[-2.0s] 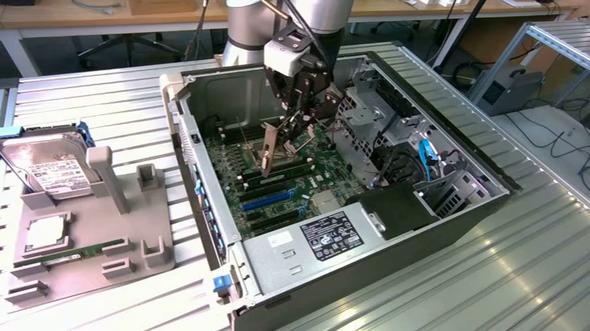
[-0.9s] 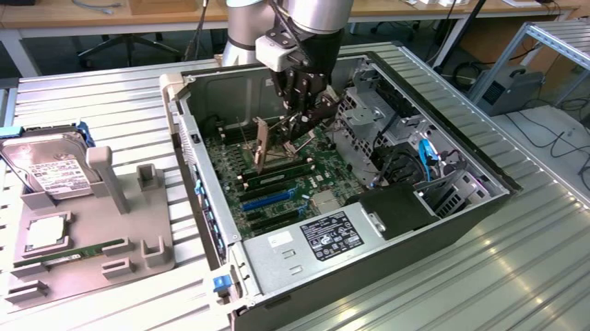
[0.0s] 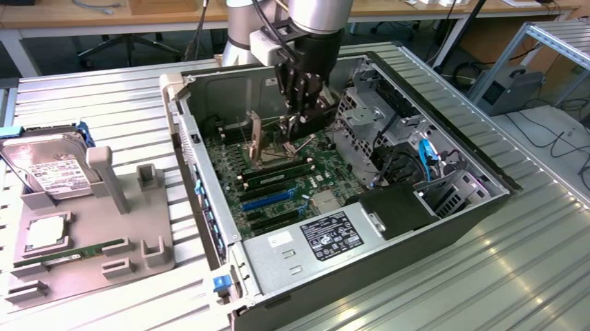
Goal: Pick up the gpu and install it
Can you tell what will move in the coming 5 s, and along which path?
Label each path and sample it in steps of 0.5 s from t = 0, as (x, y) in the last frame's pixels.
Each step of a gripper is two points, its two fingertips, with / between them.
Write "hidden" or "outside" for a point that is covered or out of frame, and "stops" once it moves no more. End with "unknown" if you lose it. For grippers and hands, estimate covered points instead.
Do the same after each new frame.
graphics card with metal bracket: (294, 127) (294, 127) (293, 127) (293, 128) (294, 129) (296, 131) (298, 133) (300, 136) (301, 138) (302, 140) (304, 142)
gripper: (293, 122)/(299, 128) (293, 122)/(299, 129) (294, 122)/(299, 129) (294, 123)/(299, 129) (295, 124)/(300, 131) (296, 126)/(301, 133) (298, 128)/(303, 135) (299, 131)/(304, 137) (301, 133)/(306, 140) (302, 136)/(308, 143) (304, 138)/(309, 145)

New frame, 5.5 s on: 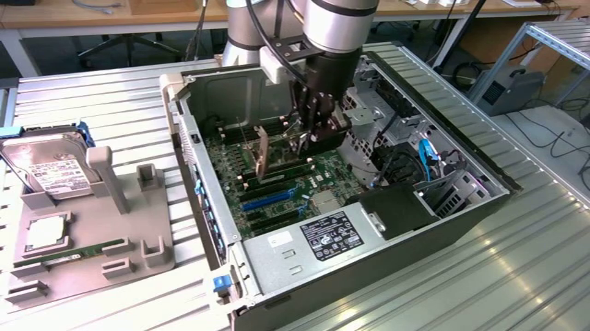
graphics card with metal bracket: (305, 144) (307, 146) (309, 149) (310, 151) (311, 154) (312, 155) (312, 157) (312, 158) (313, 159) (310, 160) (308, 161)
gripper: (305, 140)/(310, 147) (306, 142)/(312, 149) (308, 144)/(313, 152) (309, 146)/(314, 154) (310, 148)/(316, 156) (312, 151)/(317, 159) (313, 153)/(319, 161) (313, 154)/(318, 162) (313, 155)/(318, 163) (311, 156)/(315, 164) (307, 157)/(312, 165)

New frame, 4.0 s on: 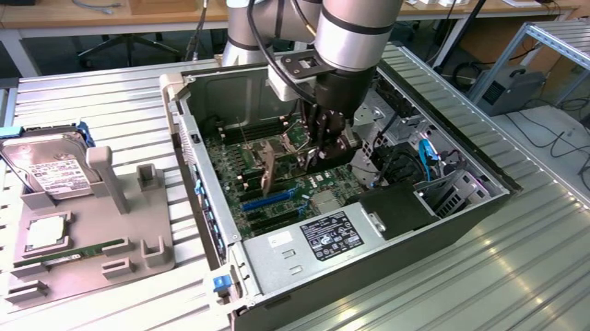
graphics card with metal bracket: (313, 159) (310, 160) (308, 161) (306, 161) (304, 162) (302, 163) (301, 164) (300, 165) (298, 166) (295, 167) (292, 168)
gripper: (313, 155)/(318, 163) (311, 156)/(315, 164) (307, 157)/(312, 165) (306, 157)/(310, 165) (306, 157)/(310, 165) (305, 157)/(310, 166) (303, 158)/(307, 167) (301, 160)/(305, 168) (298, 162)/(303, 170) (296, 163)/(301, 172) (293, 165)/(297, 173)

